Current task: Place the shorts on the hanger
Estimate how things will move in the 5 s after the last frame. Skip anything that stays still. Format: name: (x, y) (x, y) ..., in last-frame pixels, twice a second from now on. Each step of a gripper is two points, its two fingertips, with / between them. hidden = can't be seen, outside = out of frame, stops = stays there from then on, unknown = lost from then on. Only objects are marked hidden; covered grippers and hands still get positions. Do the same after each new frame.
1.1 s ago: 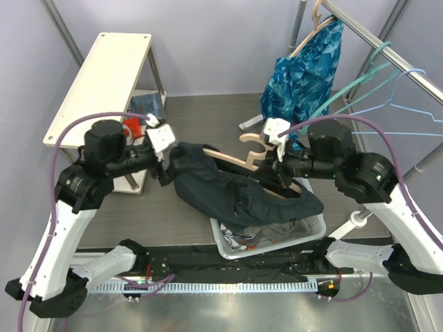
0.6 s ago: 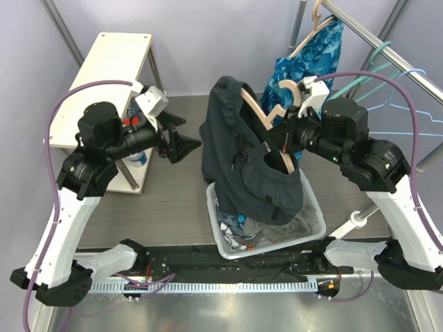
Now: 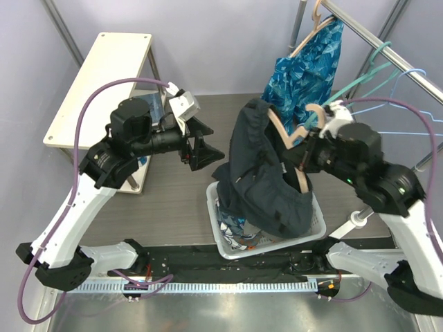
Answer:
dark shorts: (264, 171) (287, 178) (295, 169) (297, 139) (307, 114) (311, 102) (315, 91) (318, 87) (318, 87) (317, 85) (314, 83)
beige hanger: (294, 142) (339, 147) (351, 132) (352, 89) (335, 64) (333, 44) (335, 32) (341, 31) (338, 32) (334, 30) (330, 28)
teal plastic hanger: (353, 90) (363, 81) (363, 76) (360, 79) (348, 86) stops
robot's left gripper: (214, 133)/(225, 154) (216, 135)/(227, 156) (220, 139)/(230, 160) (219, 148)/(228, 168) (219, 152)/(228, 173) (219, 152)/(228, 173) (217, 153)/(226, 174) stops
robot's right gripper: (286, 154)/(287, 154) (333, 164)/(335, 164) (338, 141)/(340, 142) (334, 99)/(335, 100) (329, 70)/(331, 71) (327, 58)/(329, 59) (322, 49)/(324, 50) (333, 45)/(334, 46) (326, 51)/(327, 53) (322, 47)/(323, 48) (318, 40)/(319, 41)

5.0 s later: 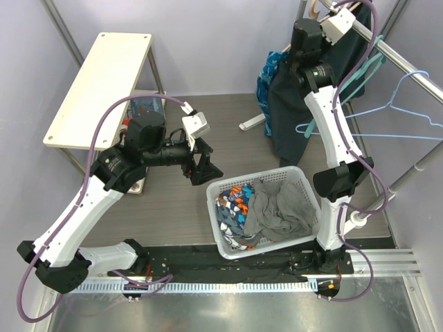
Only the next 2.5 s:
dark shorts: (314, 83) (311, 86) (295, 102) stops
beige hanger: (330, 28) (325, 33) (323, 39) stops
robot's left gripper: (214, 152)/(223, 173) (213, 152)/(223, 173) (210, 152)/(220, 174) (183, 135)/(201, 154) (129, 143)/(156, 165) (116, 163)/(145, 181)
robot's right gripper: (318, 40)/(319, 41) (297, 39)/(314, 51) (300, 41)/(323, 57) (274, 61)/(304, 67) (282, 128)/(311, 110) (301, 178)/(328, 157)

